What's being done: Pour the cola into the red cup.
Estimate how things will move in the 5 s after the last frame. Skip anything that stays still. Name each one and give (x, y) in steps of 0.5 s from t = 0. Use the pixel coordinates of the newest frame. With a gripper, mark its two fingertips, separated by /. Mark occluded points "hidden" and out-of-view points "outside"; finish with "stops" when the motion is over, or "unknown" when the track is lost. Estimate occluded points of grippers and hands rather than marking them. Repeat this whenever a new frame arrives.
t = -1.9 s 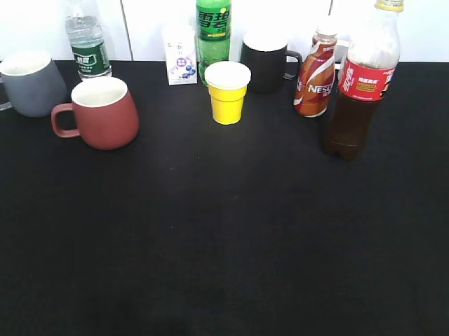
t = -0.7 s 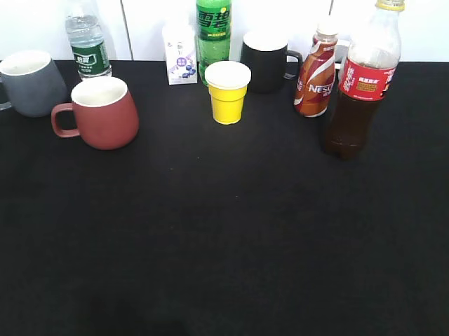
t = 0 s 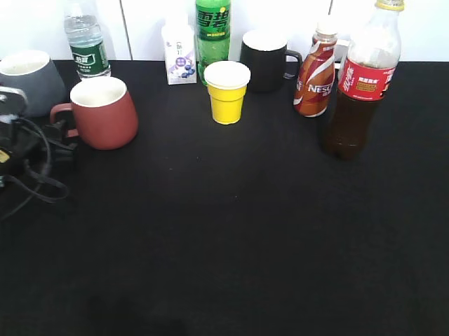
red mug: (102, 113) (105, 109) (175, 116) (182, 124) (182, 128) (181, 127) (193, 132) (242, 128) (276, 114) (278, 120) (278, 131)
cola bottle with red label: (364, 84) (364, 84) (364, 84) (364, 84) (364, 84) (365, 83) (367, 67) (379, 37) (388, 28) (387, 34) (389, 34)
robot's left gripper: (33, 126)/(63, 128) (66, 106)/(71, 107) (145, 90)/(149, 92) (154, 95)/(158, 97) (154, 99)/(158, 101) (151, 98)/(155, 100) (151, 100)/(155, 103) (229, 74)/(234, 77) (244, 78)/(248, 81) (248, 82)/(252, 85) (249, 93)/(253, 97)
robot's right gripper: outside outside outside outside (367, 137)/(410, 129) (331, 103)/(367, 94) (330, 98)/(357, 90) (343, 51)/(373, 18) (364, 41)/outside (373, 37)/outside (377, 34)/outside

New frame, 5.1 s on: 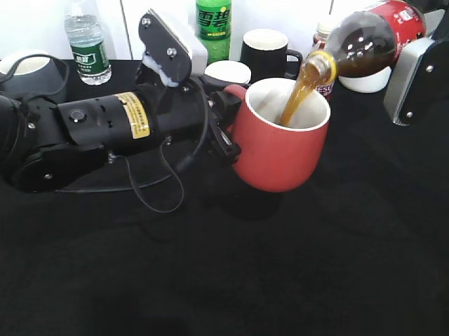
red mug: (278, 134) (278, 128) (217, 66) (135, 77) (140, 98) stops
cola bottle with red label: (389, 34) (389, 32) (389, 21) (391, 21) (391, 21) (392, 30) (390, 68) (391, 70) stops
robot's left gripper: (249, 93)/(253, 97) (253, 87)/(257, 90) (181, 35)/(185, 37) (101, 59)/(105, 61) (110, 83)/(116, 85) (69, 97)/(84, 102) (55, 79)/(71, 86) (55, 88)/(71, 93) outside outside outside
robot's right gripper: (378, 33)/outside (366, 41)/outside (345, 39)/(375, 24) (345, 37)/(375, 25) (345, 37)/(375, 25) (351, 44)/(381, 36) (358, 86)/(388, 81) (373, 140)/(412, 138) (439, 74)/outside outside outside

